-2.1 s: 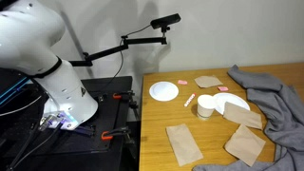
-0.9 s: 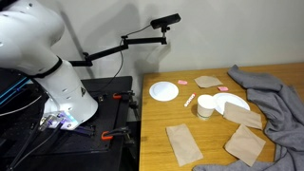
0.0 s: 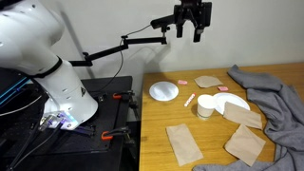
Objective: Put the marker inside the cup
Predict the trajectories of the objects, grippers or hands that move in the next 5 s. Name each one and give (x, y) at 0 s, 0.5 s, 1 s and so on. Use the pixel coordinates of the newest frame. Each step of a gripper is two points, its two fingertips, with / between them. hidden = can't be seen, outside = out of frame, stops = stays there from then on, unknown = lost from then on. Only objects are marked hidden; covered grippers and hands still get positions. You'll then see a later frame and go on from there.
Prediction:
gripper: (197, 42)/(180, 38) (207, 58)/(190, 53) (203, 69)/(188, 63) (199, 75)/(185, 69) (199, 76)/(185, 69) (201, 84)/(186, 78) (197, 90)/(184, 84) (198, 94)/(185, 88) (199, 96)/(185, 91) (195, 97)/(187, 93) (192, 95)/(191, 95)

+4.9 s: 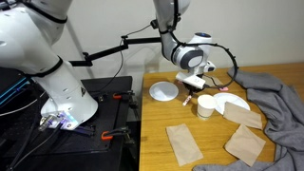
white marker with red cap: (188, 99) (189, 99) (188, 99) (190, 97) (192, 89) (195, 77) (196, 76) (197, 78) (199, 80) (204, 78) (208, 73)
gripper: (192, 95)/(190, 95) (193, 96)/(187, 94) (194, 98)/(186, 95) (193, 96)/(190, 95) (197, 86)/(194, 85) (200, 75)/(197, 73) (206, 70)/(203, 68) (208, 79)/(205, 76) (207, 81)/(204, 78) (211, 77)/(207, 75) (212, 70)/(207, 69)

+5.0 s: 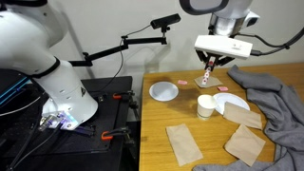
white marker with red cap: (208, 73) (211, 69) (213, 63) (213, 58) (209, 63) (204, 71) (203, 82) (203, 83) (206, 81) (209, 77) (211, 74)
gripper: (212, 70)/(207, 69) (213, 65)/(208, 65) (214, 59)/(209, 60) (212, 49)/(208, 50) (211, 48)/(207, 48) (207, 57)/(203, 56) (207, 64)/(202, 64) (205, 67)/(201, 67) (206, 67)/(201, 66) (213, 57)/(208, 57) (214, 59)/(209, 60)

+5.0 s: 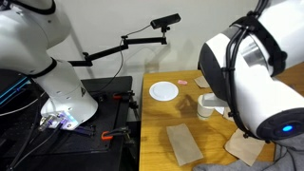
white marker with red cap: (211, 74) (210, 74) (208, 81) (207, 87) (207, 91) (206, 95) (203, 98) (202, 101) (202, 102) stops
gripper: (214, 59)/(209, 60) (212, 69)/(207, 69) (209, 76)/(204, 76) (206, 82)/(202, 82) (210, 86)/(205, 86) (205, 91)/(200, 91) (202, 94)/(198, 93) (203, 97)/(199, 96) (207, 100)/(196, 98) (216, 94)/(197, 93) (218, 81)/(197, 81)

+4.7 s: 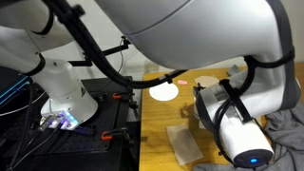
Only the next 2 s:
gripper: (219, 87)/(198, 86) (212, 77)/(192, 78) (211, 68)/(192, 69) (223, 61)/(203, 58) (224, 60)/(205, 53)

